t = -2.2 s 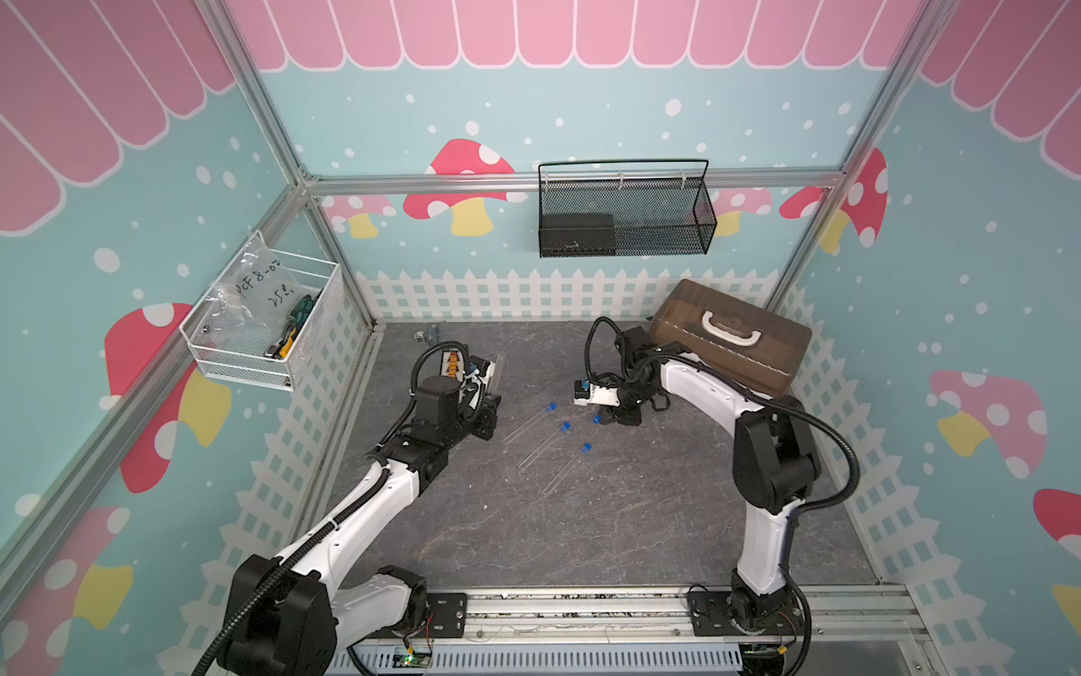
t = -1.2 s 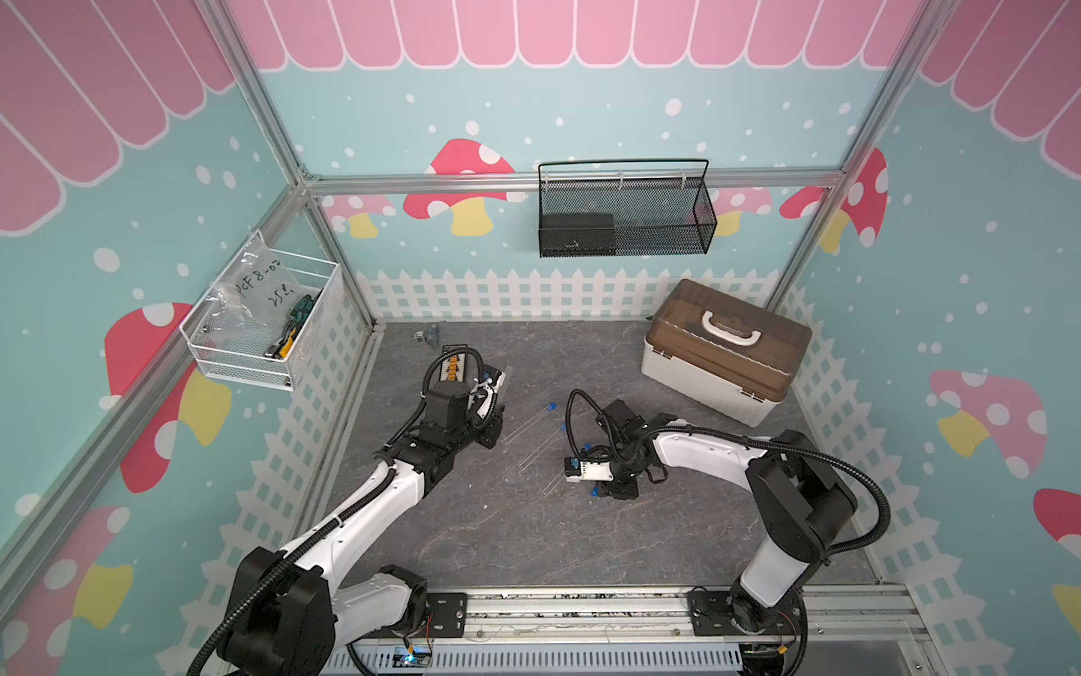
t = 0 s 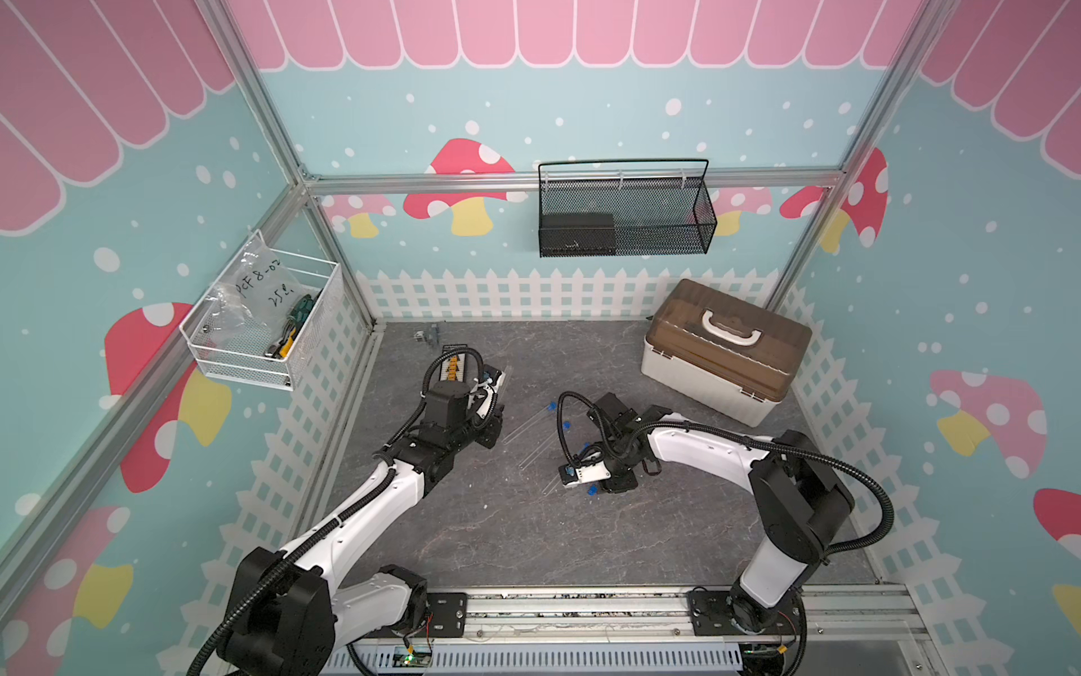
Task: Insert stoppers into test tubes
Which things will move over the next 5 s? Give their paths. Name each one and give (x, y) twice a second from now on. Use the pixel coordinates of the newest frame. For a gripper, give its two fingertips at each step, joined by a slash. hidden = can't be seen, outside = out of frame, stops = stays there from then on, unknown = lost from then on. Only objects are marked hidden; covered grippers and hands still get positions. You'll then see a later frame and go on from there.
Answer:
blue stopper: (593, 488) (596, 493) (596, 493) (593, 493) (591, 495) hidden hidden (608, 465) (602, 467) stops
clear test tube: (502, 385) (502, 385) (502, 385) (502, 385) (498, 384) (527, 413) (559, 455) (566, 473) stops
robot's left gripper: (496, 404)/(501, 407) (497, 403)/(503, 406) (497, 403)/(502, 406) (496, 402)/(502, 405) (494, 400)/(500, 403) (522, 414)/(527, 419) (547, 456)/(548, 463) stops
robot's right gripper: (599, 492)/(594, 476) (600, 499)/(595, 487) (601, 497)/(598, 489) (599, 496)/(596, 490) (594, 497)/(592, 492) (607, 481)/(607, 477) (624, 476)/(624, 472) (614, 473)/(615, 468) (607, 472)/(607, 467) stops

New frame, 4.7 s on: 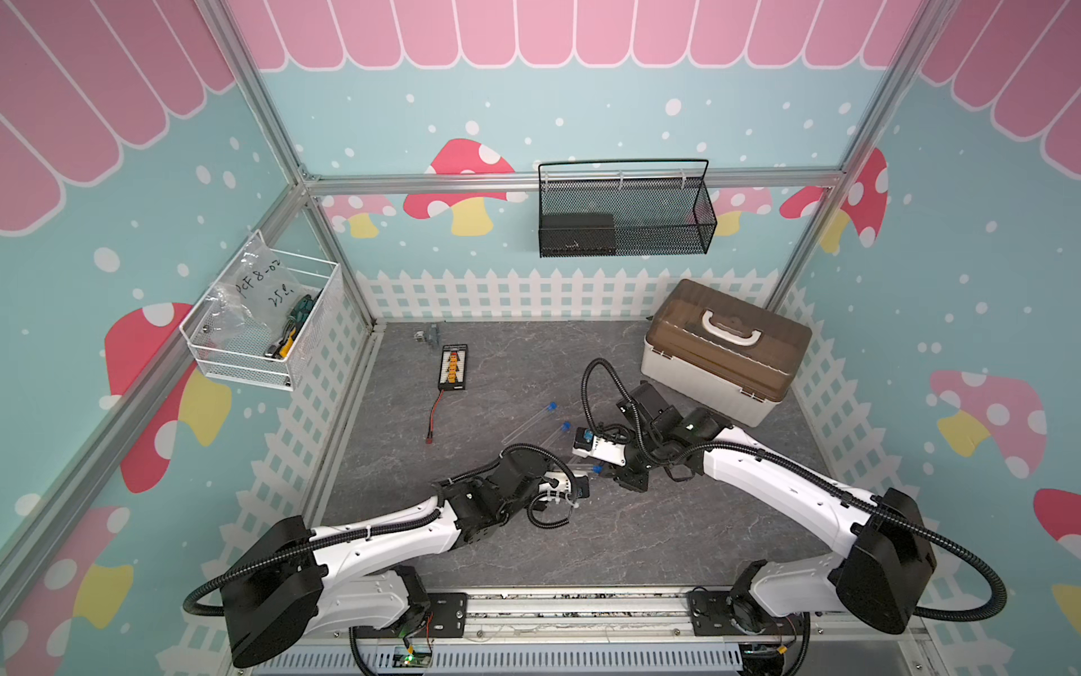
blue stopper: (598, 468) (595, 472) (586, 477) (589, 482) (596, 488) (627, 492) (619, 477) (615, 470) hidden hidden hidden
clear test tube: (566, 473) (566, 473) (559, 475) (562, 478) (569, 488) (598, 495) hidden hidden hidden hidden hidden
robot's left gripper: (551, 459)/(552, 466) (550, 463)/(550, 469) (544, 463)/(544, 469) (550, 467)/(550, 474) (559, 487)/(560, 495) (582, 491)/(583, 499) (591, 493)/(595, 499) (580, 492)/(585, 496) (577, 495)/(582, 499) (576, 489)/(586, 498) (575, 482)/(592, 499)
robot's right gripper: (601, 475)/(602, 471) (598, 476)/(599, 474) (590, 478)/(590, 477) (593, 485)/(593, 483) (601, 491)/(602, 489) (609, 439)/(617, 419) (647, 435)/(667, 423) (656, 433)/(677, 423) stops

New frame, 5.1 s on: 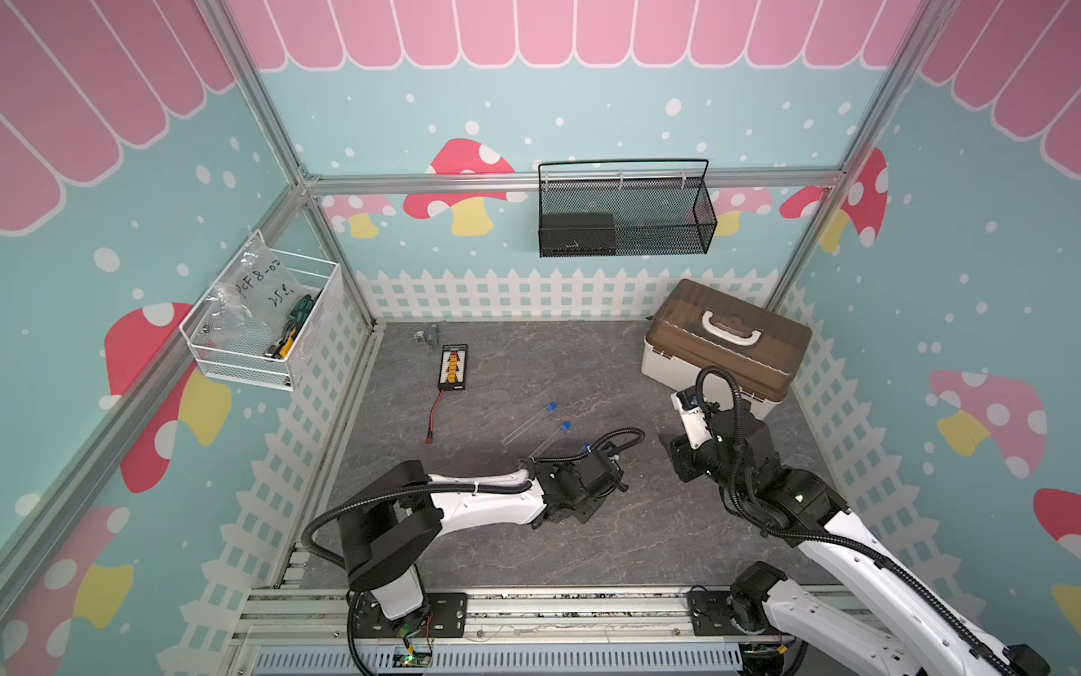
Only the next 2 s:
robot's left gripper: (576, 477)/(595, 495) (499, 399)/(531, 406) (401, 417)/(446, 409) (409, 415)/(452, 408) (407, 406)/(449, 398)
robot's right gripper: (661, 435)/(682, 426) (687, 416)/(715, 411) (699, 418)/(726, 415) (695, 411)/(736, 410) (695, 409)/(737, 408)

